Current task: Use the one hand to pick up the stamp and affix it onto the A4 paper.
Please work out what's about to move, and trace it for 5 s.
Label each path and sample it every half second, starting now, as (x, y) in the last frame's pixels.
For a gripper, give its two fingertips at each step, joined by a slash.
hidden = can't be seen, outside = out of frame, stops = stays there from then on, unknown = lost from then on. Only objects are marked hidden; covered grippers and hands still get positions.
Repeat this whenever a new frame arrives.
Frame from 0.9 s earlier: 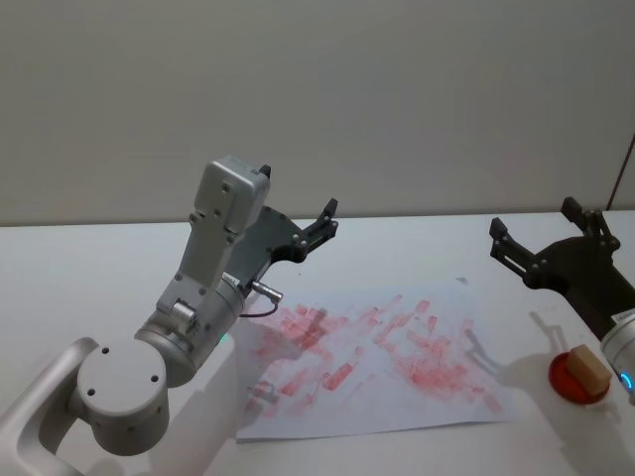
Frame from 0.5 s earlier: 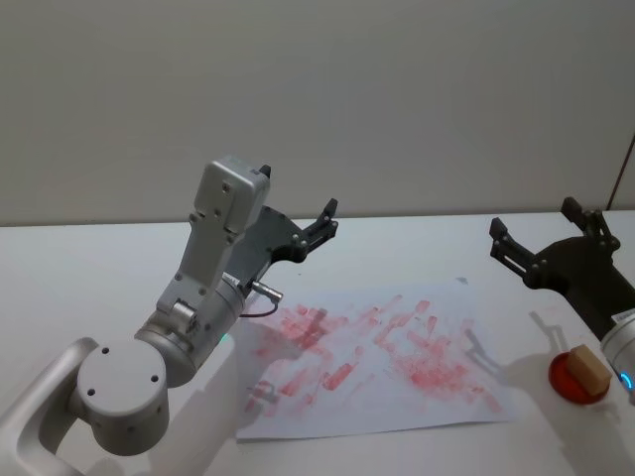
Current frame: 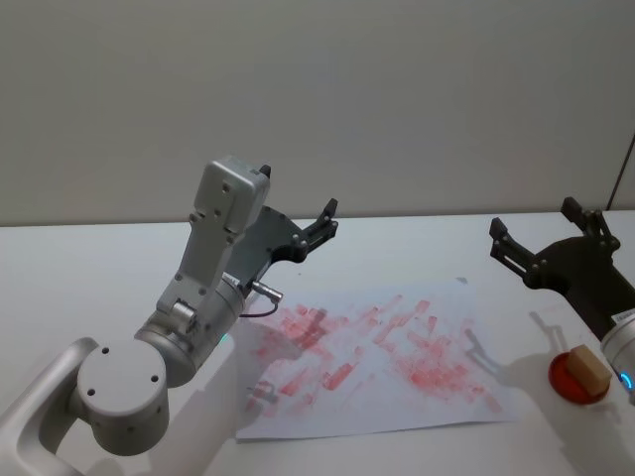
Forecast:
wooden stamp: (588, 370) (588, 370) (588, 370) (588, 370) (588, 370) (588, 370) (587, 365) (577, 338) (568, 311) (526, 287) (471, 305)
robot's right gripper: (495, 227)/(562, 207) (505, 236)/(572, 216) (567, 310)/outside (595, 359)/outside (587, 375)/outside (559, 372)/(623, 355) (558, 364)/(597, 352) (569, 360)/(583, 356) (566, 317)/(580, 312) (505, 272)/(518, 266) (453, 298)/(465, 291)

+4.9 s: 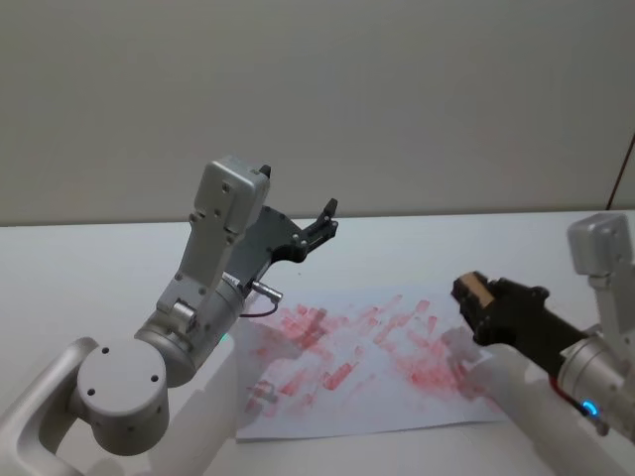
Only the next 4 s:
wooden stamp: (475, 297) (454, 341) (451, 336) (463, 306) (527, 285) (592, 329) (605, 356) (593, 356) (585, 356)
robot's right gripper: (459, 287)/(472, 281) (440, 336)/(451, 329) (434, 346)/(445, 339) (441, 298)/(453, 291) (505, 260)/(519, 254) (580, 320)/(595, 316) (602, 362)/(618, 359) (585, 354)/(599, 351) (564, 346)/(580, 342)

